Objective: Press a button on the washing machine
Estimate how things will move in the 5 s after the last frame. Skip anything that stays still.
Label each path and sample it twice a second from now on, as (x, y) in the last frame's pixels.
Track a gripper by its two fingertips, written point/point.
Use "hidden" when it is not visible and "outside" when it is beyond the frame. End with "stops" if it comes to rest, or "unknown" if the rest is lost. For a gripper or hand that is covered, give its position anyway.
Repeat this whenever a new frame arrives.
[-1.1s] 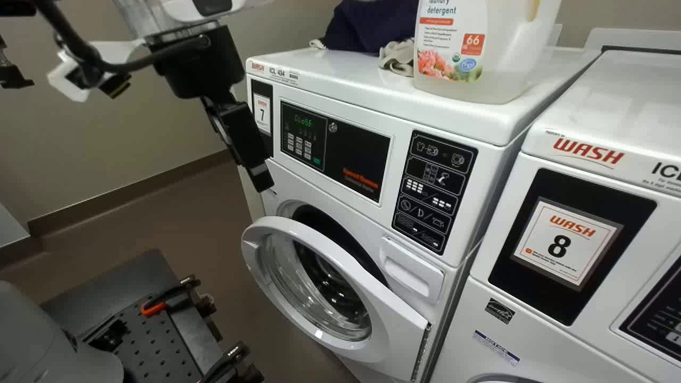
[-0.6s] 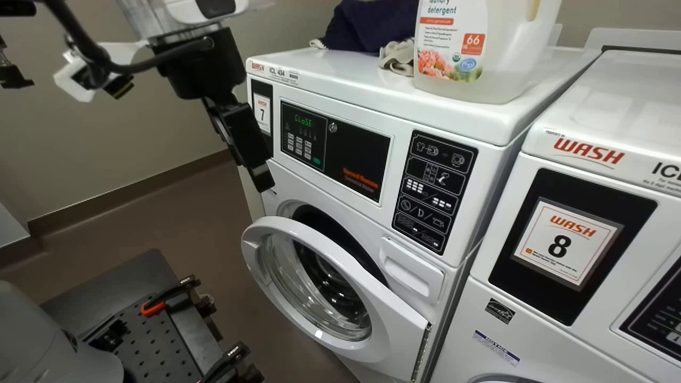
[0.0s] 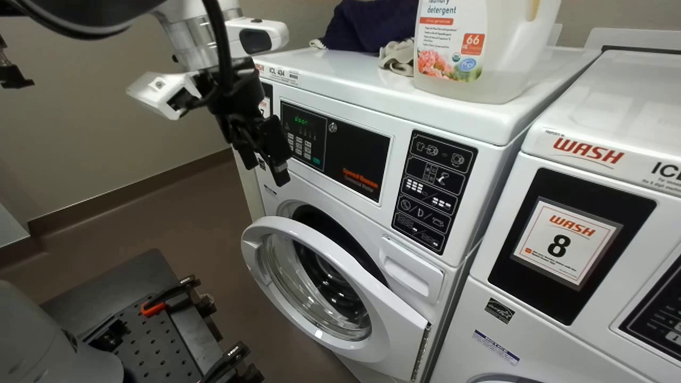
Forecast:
gripper: (284, 181)/(254, 167) (269, 178)/(247, 177) (251, 181)/(249, 181) (263, 188)/(263, 188) (279, 164)/(278, 164) (272, 145)/(272, 145) (260, 139)/(259, 140) (258, 138)/(258, 138) (260, 144)/(259, 144) (267, 157)/(266, 157) (273, 148)/(273, 148)

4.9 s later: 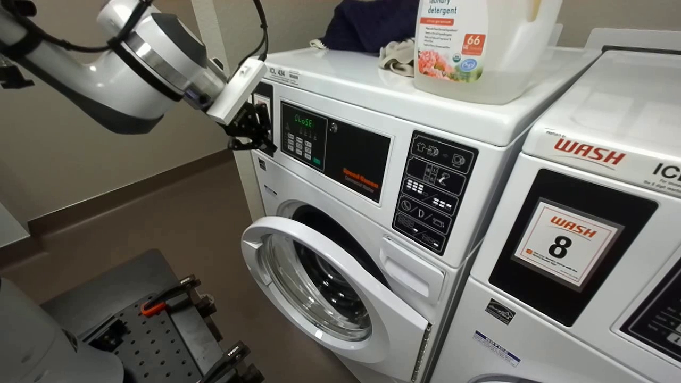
gripper: (273, 149)/(273, 150) (270, 147)/(270, 147) (270, 147)/(270, 148) (275, 153)/(275, 153) (285, 151)/(285, 151) (288, 152)/(288, 152) (288, 152)/(288, 153) (283, 149)/(283, 150) (264, 145)/(264, 145) (248, 151)/(247, 151) (232, 147)/(232, 147)

